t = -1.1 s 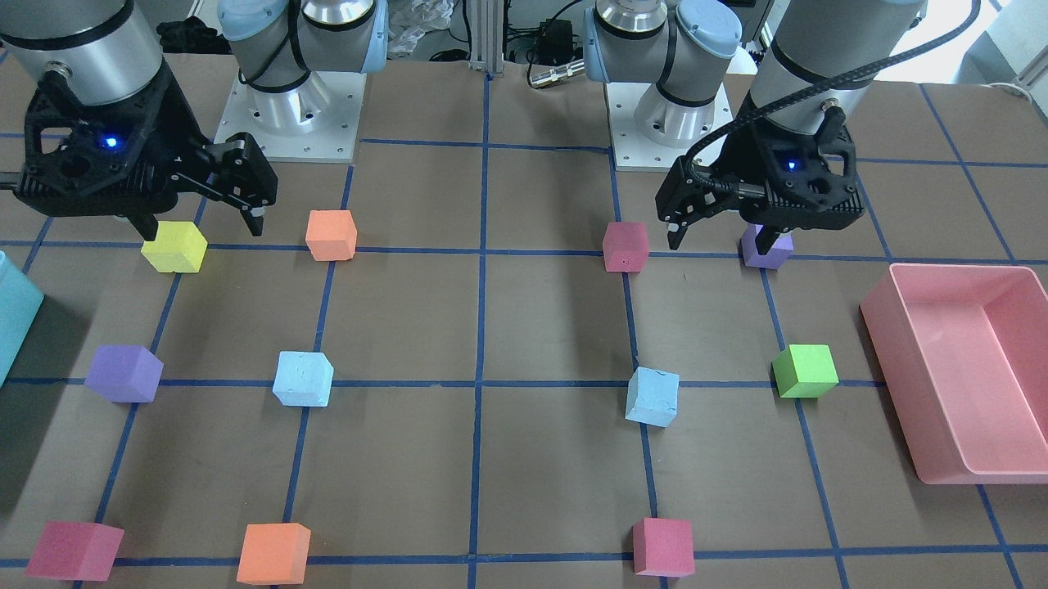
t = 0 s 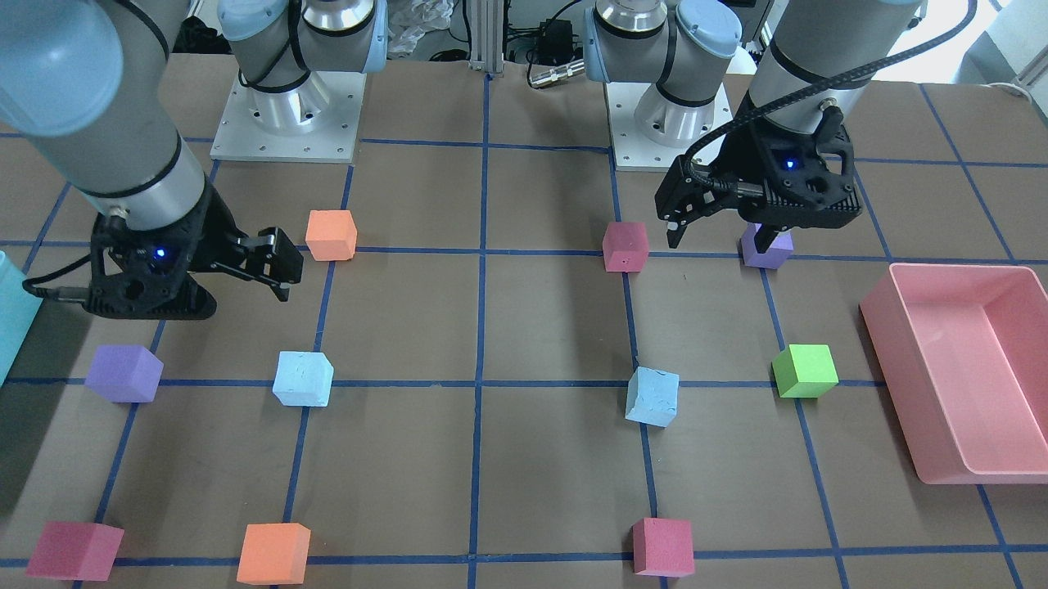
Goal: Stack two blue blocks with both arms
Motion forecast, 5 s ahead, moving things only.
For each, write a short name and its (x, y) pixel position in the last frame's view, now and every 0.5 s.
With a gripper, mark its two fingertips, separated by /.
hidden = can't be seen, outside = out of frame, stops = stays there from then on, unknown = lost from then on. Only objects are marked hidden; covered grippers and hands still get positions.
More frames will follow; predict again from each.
light blue block: (303, 378) (303, 378) (303, 378) (328, 376) (387, 373) (441, 369) (457, 365) stops
light blue block: (652, 396) (652, 396) (652, 396) (651, 396) (651, 396) (650, 396) (647, 396) (628, 386) (610, 377) (575, 367) (517, 355)
robot's left gripper: (753, 249)/(674, 245) (749, 257)/(670, 253) (728, 312)/(655, 308) (695, 372)/(631, 368) (682, 391)/(622, 387) (677, 396)/(621, 392) (666, 401)/(633, 399) (668, 400)/(637, 398) (647, 376)/(615, 374) (557, 357)/(524, 357) (491, 339)/(458, 341)
robot's right gripper: (281, 290)/(194, 290) (310, 341)/(233, 340) (328, 373)/(261, 378) (328, 384)/(281, 389) (352, 392)/(315, 393) (458, 372)/(424, 372) (474, 369)/(440, 369) (490, 368)/(431, 368) (444, 354)/(374, 355) (322, 285)/(233, 288) (301, 261)/(210, 267)

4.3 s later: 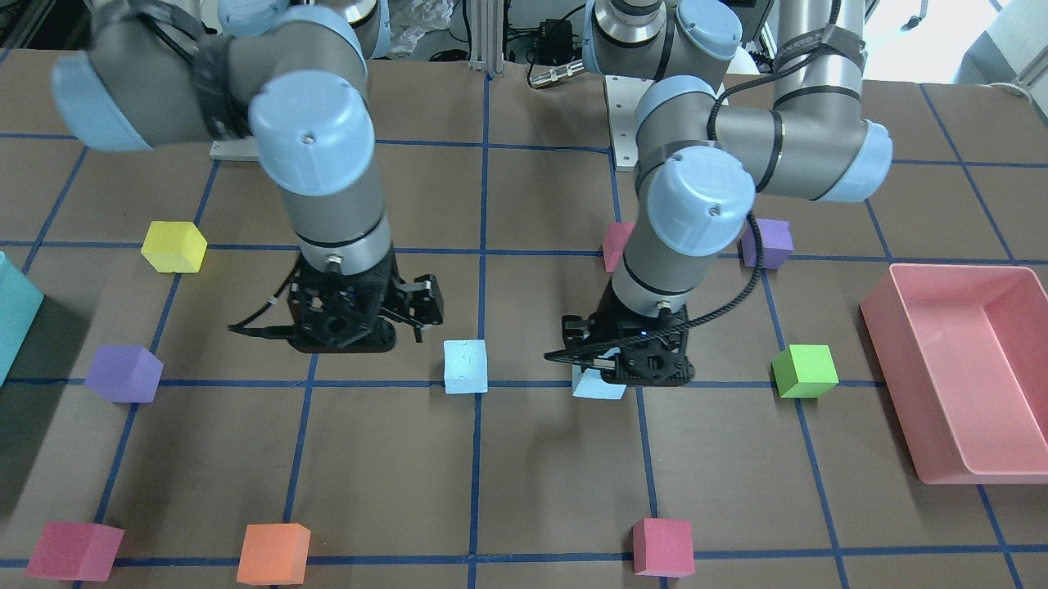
light blue block: (599, 371) (542, 360) (485, 348) (467, 349) (465, 354) (464, 359) stops
robot's left gripper: (597, 365)/(563, 364) (514, 346)/(481, 348) (481, 338)/(449, 340) (481, 355)/(449, 356) (480, 356)/(448, 358) (479, 356)/(447, 357) (474, 363)/(442, 364) (484, 363)/(439, 363) (512, 360)/(443, 357) (619, 332)/(544, 325) (712, 253)/(631, 245)
robot's right gripper: (379, 318)/(298, 321) (302, 263)/(211, 268) (299, 256)/(208, 263) (300, 247)/(210, 253) (299, 249)/(209, 255) (300, 246)/(209, 252) (299, 234)/(206, 241) stops

